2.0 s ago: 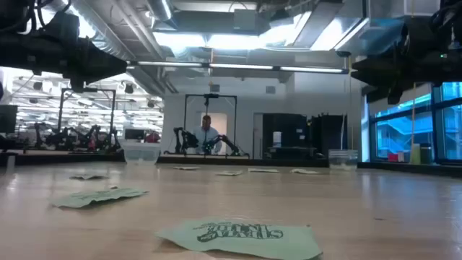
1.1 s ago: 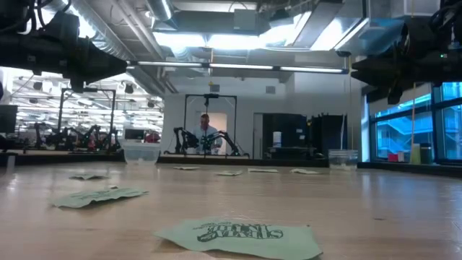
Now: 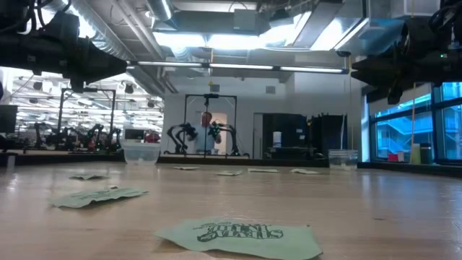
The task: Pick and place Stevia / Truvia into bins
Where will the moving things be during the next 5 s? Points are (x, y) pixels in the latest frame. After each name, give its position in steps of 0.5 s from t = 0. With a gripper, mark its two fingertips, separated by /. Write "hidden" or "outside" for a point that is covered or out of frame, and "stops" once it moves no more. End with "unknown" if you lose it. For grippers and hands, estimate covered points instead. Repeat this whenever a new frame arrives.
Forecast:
green sweetener packet: (186, 168) (186, 168) (186, 168) (186, 168) (186, 168) (186, 168) (186, 168) (186, 168) (194, 152) (201, 135) (193, 125)
robot's left gripper: (127, 71)/(128, 66) (127, 71)/(128, 66) (125, 70)/(127, 65) (137, 59)/(139, 55) (170, 101)/(171, 100) (177, 146)/(174, 149) (176, 158)/(171, 161) (175, 164)/(170, 168) (174, 167)/(171, 169) (175, 164)/(175, 164) (192, 84)/(192, 84)
robot's right gripper: (351, 67)/(350, 74) (351, 67)/(350, 74) (351, 68)/(350, 73) (350, 71)/(351, 76) (350, 72)/(352, 77) (350, 72)/(352, 77) (350, 72)/(351, 78) (350, 76)/(351, 82) stops

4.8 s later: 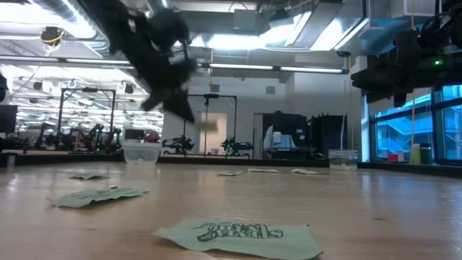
green sweetener packet: (206, 126) (174, 123) (142, 121) (139, 140) (141, 145) (142, 149) (142, 154) (142, 160) stops
robot's left gripper: (195, 117)/(195, 117) (160, 80)/(160, 80) (134, 119)/(134, 119) (135, 138)/(135, 138) (140, 140)/(140, 140) (140, 140)/(140, 140) (139, 139)/(140, 141) (166, 103)/(167, 103) (146, 88)/(142, 86) (105, 129)/(98, 128) (88, 171)/(82, 171)

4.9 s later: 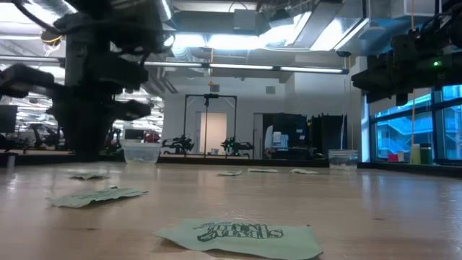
green sweetener packet: (89, 177) (122, 176) (154, 175) (172, 175) (184, 175) (198, 176) (208, 176) stops
robot's left gripper: (92, 163)/(86, 163) (105, 178)/(101, 179) (150, 174)/(148, 175) (166, 180)/(164, 181) (185, 172)/(182, 174) (193, 179)/(191, 181) (198, 181)/(196, 182) (201, 179)/(199, 181) stops
robot's right gripper: (351, 79)/(352, 84) (350, 77)/(350, 82) (341, 63)/(341, 66) (297, 88)/(293, 86) (261, 120)/(252, 114) (225, 150)/(216, 141) (229, 170)/(219, 161) (231, 184)/(220, 173) (225, 179)/(215, 168) (224, 179)/(215, 168) (221, 175)/(219, 173)

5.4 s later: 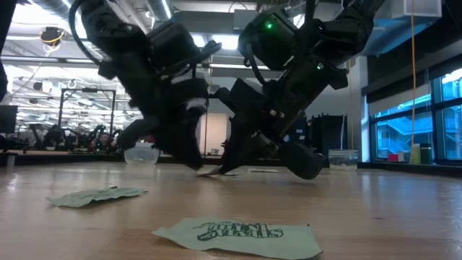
green sweetener packet: (209, 173) (211, 116) (224, 31) (225, 12) (223, 9) (223, 9) (198, 45) (156, 106) (147, 134) (143, 154) (142, 158)
robot's left gripper: (203, 162)/(201, 164) (199, 94)/(198, 94) (209, 43)/(209, 42) (217, 17)/(216, 14) (217, 14)/(217, 14) (217, 14)/(217, 14) (209, 33)/(209, 33) (151, 104)/(151, 104) (141, 129)/(141, 129) (139, 136)/(139, 137) (159, 119)/(160, 120)
robot's right gripper: (220, 172)/(220, 172) (216, 112)/(216, 111) (232, 24)/(232, 24) (233, 8)/(233, 8) (232, 7)/(232, 7) (232, 5)/(232, 5) (241, 12)/(241, 15) (252, 18)/(252, 21) (252, 20)/(252, 23) (252, 20)/(252, 23) (254, 24)/(254, 27)

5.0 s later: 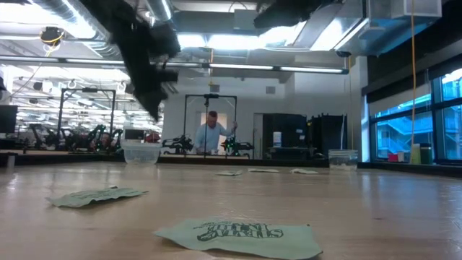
robot's left gripper: (159, 119)/(160, 120) (206, 108)/(206, 108) (226, 152)/(226, 152) (225, 156)/(225, 156) (227, 161)/(227, 161) (226, 173)/(226, 173) (225, 174)/(225, 174) (225, 174)/(225, 174) (225, 174)/(225, 174) (227, 172)/(227, 172) (228, 171)/(228, 171)
robot's right gripper: (254, 24)/(254, 27) (249, 72)/(249, 74) (263, 96)/(262, 97) (258, 102)/(260, 109) (252, 105)/(257, 113) (252, 128)/(261, 137) (246, 153)/(256, 162) (239, 163)/(249, 173) (238, 163)/(244, 169) stops

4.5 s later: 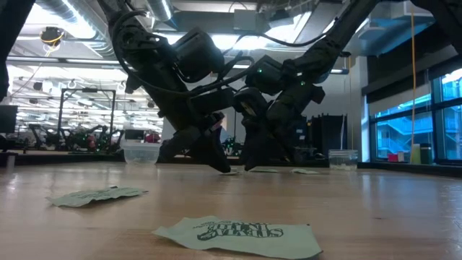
green sweetener packet: (231, 173) (232, 172) (232, 171) (228, 161) (226, 85) (221, 64) (217, 57) (215, 49) (212, 44) stops
robot's left gripper: (227, 172)/(227, 172) (228, 171)/(228, 171) (229, 169)/(228, 170) (220, 101)/(221, 102) (213, 57)/(213, 52) (203, 73)/(206, 68) (207, 68)/(208, 63) (208, 63)/(209, 58) (209, 61)/(209, 55) (213, 53)/(212, 47) (212, 53)/(212, 46)
robot's right gripper: (239, 164)/(244, 169) (240, 165)/(243, 168) (241, 166)/(241, 166) (235, 150)/(235, 150) (231, 76)/(231, 76) (230, 57)/(230, 57) (223, 48)/(223, 48) (222, 46)/(222, 46) stops

